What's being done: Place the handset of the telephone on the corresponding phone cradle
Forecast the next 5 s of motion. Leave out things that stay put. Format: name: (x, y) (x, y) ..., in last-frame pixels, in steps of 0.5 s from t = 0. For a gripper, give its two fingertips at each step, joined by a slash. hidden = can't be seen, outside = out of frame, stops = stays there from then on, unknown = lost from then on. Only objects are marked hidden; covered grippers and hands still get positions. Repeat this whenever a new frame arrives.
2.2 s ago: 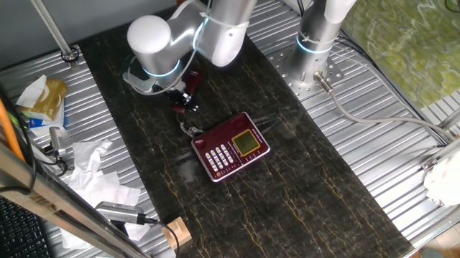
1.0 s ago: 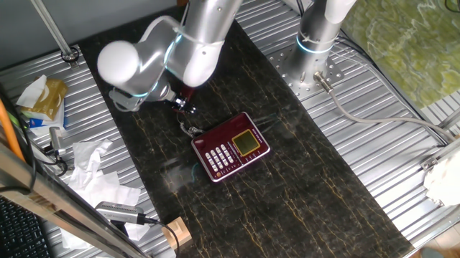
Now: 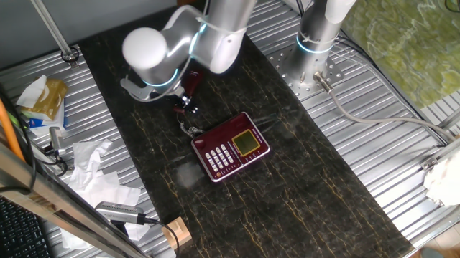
gripper: (190, 110)/(172, 99) (188, 110)/(170, 98) (187, 104)/(169, 92) (187, 97)/(169, 86) (190, 96)/(173, 85) (190, 96)/(173, 86) (190, 97)/(173, 87) (189, 99)/(174, 89) (187, 98)/(177, 91) stops

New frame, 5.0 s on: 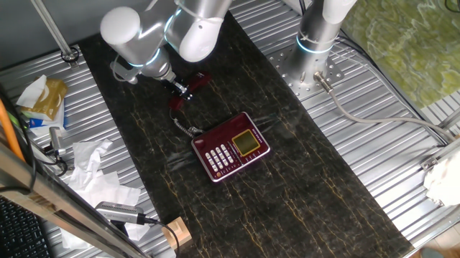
dark red telephone handset: (189, 89) (190, 89) (184, 90) (179, 92) (176, 96) (177, 100) (179, 106) (180, 111) (180, 114) stops
gripper: (186, 98)/(178, 92) (187, 97)/(178, 91) (182, 97)/(173, 91) (173, 100)/(165, 93) (169, 103)/(163, 95) (170, 109)/(165, 101) (172, 113)/(167, 104) (171, 118)/(168, 109) (171, 120)/(167, 111) stops

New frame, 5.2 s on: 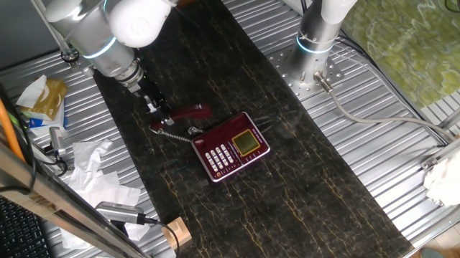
dark red telephone handset: (181, 115) (181, 115) (181, 115) (181, 115) (180, 115) (179, 115) (179, 116) (180, 118) (192, 122) (205, 127) (209, 128)
gripper: (170, 122)/(169, 112) (170, 122)/(168, 113) (170, 122)/(168, 113) (170, 122)/(168, 113) (171, 122)/(167, 113) (171, 122)/(166, 113) (172, 121)/(165, 113) (174, 125)/(168, 117) (185, 135)/(181, 125) (199, 137)/(195, 127) (203, 135)/(198, 126)

